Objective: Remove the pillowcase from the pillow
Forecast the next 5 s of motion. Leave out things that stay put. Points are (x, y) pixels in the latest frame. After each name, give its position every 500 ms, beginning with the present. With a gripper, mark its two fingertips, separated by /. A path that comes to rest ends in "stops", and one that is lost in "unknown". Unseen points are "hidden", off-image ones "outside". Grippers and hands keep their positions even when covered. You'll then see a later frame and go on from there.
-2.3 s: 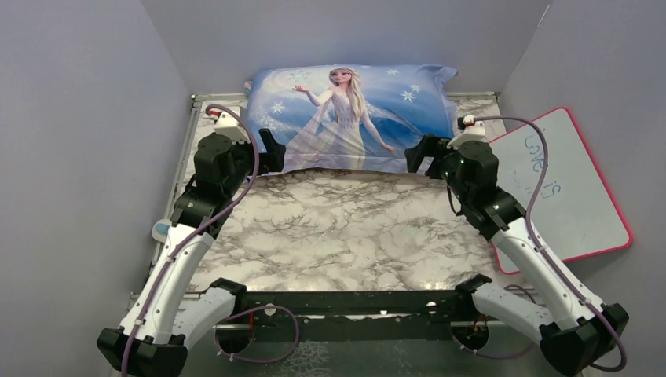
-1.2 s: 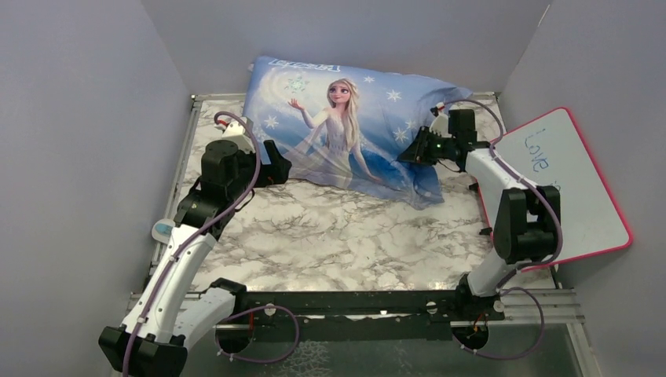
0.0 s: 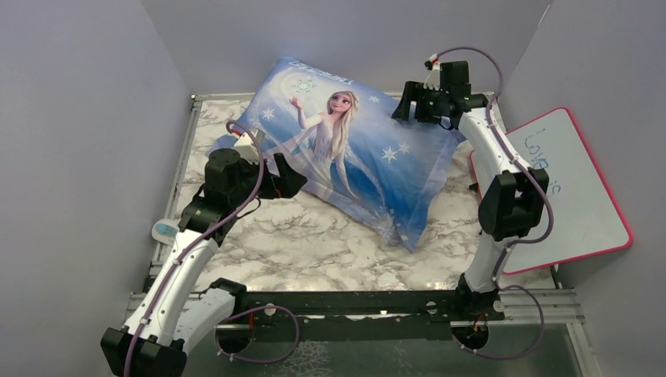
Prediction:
blue and pink pillowcase: (347, 149) (339, 170) (332, 191) (332, 190) (334, 189) (375, 179) (376, 171) (330, 181) (313, 189) (309, 200) (307, 209)
robot's left gripper: (280, 176)/(306, 177) (290, 179)/(313, 177) (292, 183)/(313, 181) (291, 190)/(311, 189) (291, 190)/(312, 188) (309, 198)/(331, 200) (286, 174)/(312, 172) (255, 166)/(282, 159) (274, 169)/(291, 165) (267, 180)/(267, 180) (267, 187)/(267, 187)
robot's right gripper: (392, 118)/(411, 120) (371, 187)/(374, 187) (383, 165)/(408, 166) (361, 190)/(371, 195) (373, 182)/(373, 182) (425, 145)/(425, 145) (382, 161)/(382, 161) (327, 202)/(327, 202) (310, 236)/(311, 224) (349, 160)/(377, 144) (339, 197)/(346, 197)

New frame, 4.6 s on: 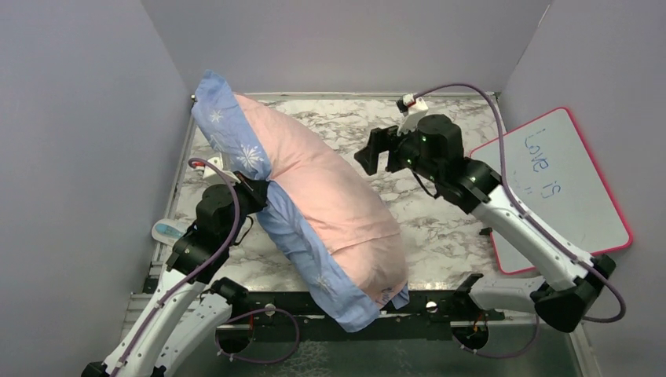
blue and pink pillowcase: (308, 202) (307, 210) (357, 212) (334, 202) (329, 200) (332, 194) (342, 186) (349, 183) stops
robot's left gripper: (266, 181)/(266, 181) (270, 188)/(270, 188) (295, 185)/(295, 185) (283, 148)/(299, 144) (261, 161)/(288, 156) (291, 178)/(301, 177) (316, 138)/(318, 137) (287, 133)/(310, 128) (253, 152)/(280, 143) (256, 180)/(280, 169) (259, 190)/(281, 179)
robot's right gripper: (356, 155)/(384, 146) (340, 199)/(342, 199) (369, 178)/(369, 178) (368, 186)/(387, 181) (389, 164)/(415, 171) (372, 177)/(374, 178) (393, 161)/(395, 162) (394, 145)/(415, 150) (392, 131)/(411, 139) (358, 143)/(371, 147) (306, 200)/(324, 186)

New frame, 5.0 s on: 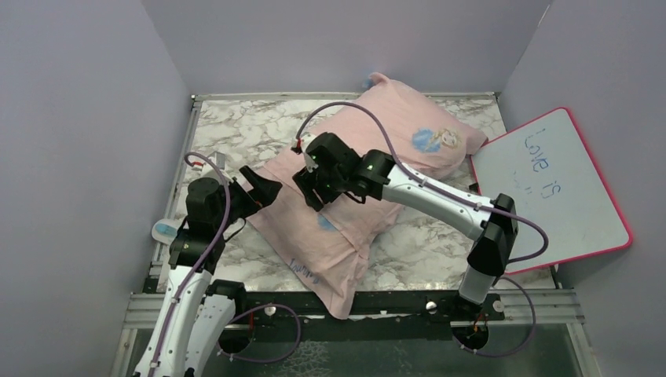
robot's left gripper: (258, 193)/(279, 182) (266, 196)/(285, 189) (287, 189)/(303, 185) (311, 191)/(320, 190) (292, 200)/(292, 200) (287, 213)/(287, 213) (286, 212)/(286, 212) (276, 208)/(276, 208) (262, 191)/(284, 184) (270, 167)/(291, 166) (269, 169)/(270, 169)
robot's right gripper: (308, 202)/(324, 188) (327, 177)/(329, 176) (327, 178)/(327, 178) (324, 182)/(324, 182) (334, 171)/(334, 171) (309, 184)/(317, 179) (297, 180)/(300, 177) (349, 144)/(349, 144) (343, 164)/(343, 164) stops

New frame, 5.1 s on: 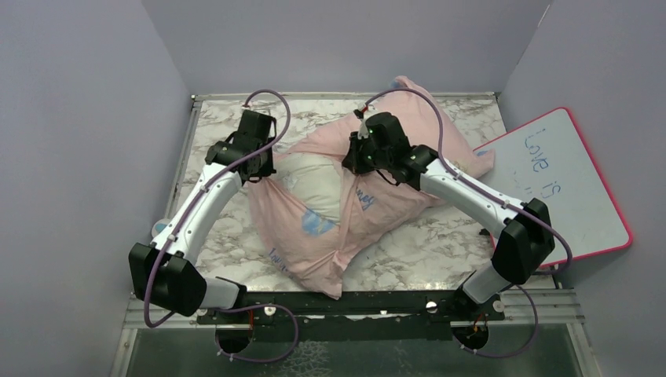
robot's left gripper: (262, 168)/(262, 168) (258, 188)/(258, 188) (265, 181)/(265, 181) (266, 178)/(266, 178) (266, 164)/(266, 164) (255, 159)/(266, 151) (288, 187)/(302, 179) (304, 197)/(304, 197) (282, 224)/(282, 224) (290, 229)/(290, 229) (291, 227)/(291, 227)
robot's right gripper: (346, 164)/(346, 164) (336, 167)/(336, 167) (325, 153)/(338, 146) (313, 189)/(333, 175) (353, 162)/(353, 162) (345, 162)/(345, 162) (344, 166)/(344, 166) (347, 168)/(347, 168) (347, 167)/(347, 167) (336, 172)/(341, 170) (300, 207)/(311, 190)

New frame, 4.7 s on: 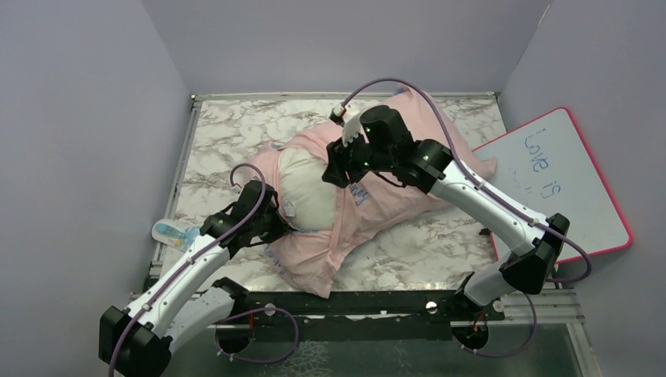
robot's left gripper: (291, 228)/(291, 228) (291, 227)/(291, 227) (292, 224)/(292, 224) (291, 218)/(291, 218) (284, 221)/(285, 220) (265, 175)/(285, 168) (268, 161)/(288, 154) (268, 164)/(269, 164) (269, 179)/(269, 179) (275, 179)/(275, 179) (277, 183)/(277, 183)
robot's right gripper: (322, 179)/(332, 170) (297, 216)/(313, 192) (309, 205)/(321, 190) (317, 182)/(317, 182) (324, 182)/(324, 182) (326, 187)/(326, 187) (326, 188)/(327, 188) (329, 186)/(329, 186) (324, 188)/(325, 187) (279, 180)/(292, 162) (285, 189)/(300, 168)

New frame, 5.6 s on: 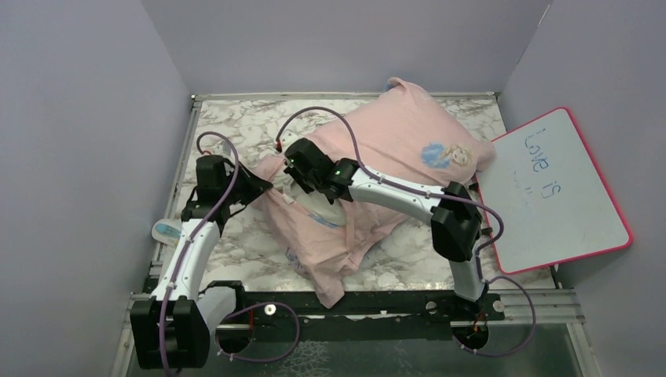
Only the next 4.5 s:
robot's left gripper: (268, 182)/(268, 182) (263, 172)/(263, 172) (264, 149)/(277, 146) (280, 166)/(288, 165) (265, 167)/(265, 167) (267, 190)/(267, 190) (270, 185)/(270, 185) (272, 185)/(272, 185) (261, 188)/(261, 188) (265, 201)/(265, 201)
robot's right gripper: (304, 177)/(304, 177) (307, 179)/(307, 179) (308, 184)/(308, 184) (308, 184)/(308, 184) (308, 185)/(308, 184) (305, 192)/(306, 191) (281, 189)/(292, 172) (291, 198)/(300, 185) (301, 176)/(301, 176) (301, 172)/(301, 172)

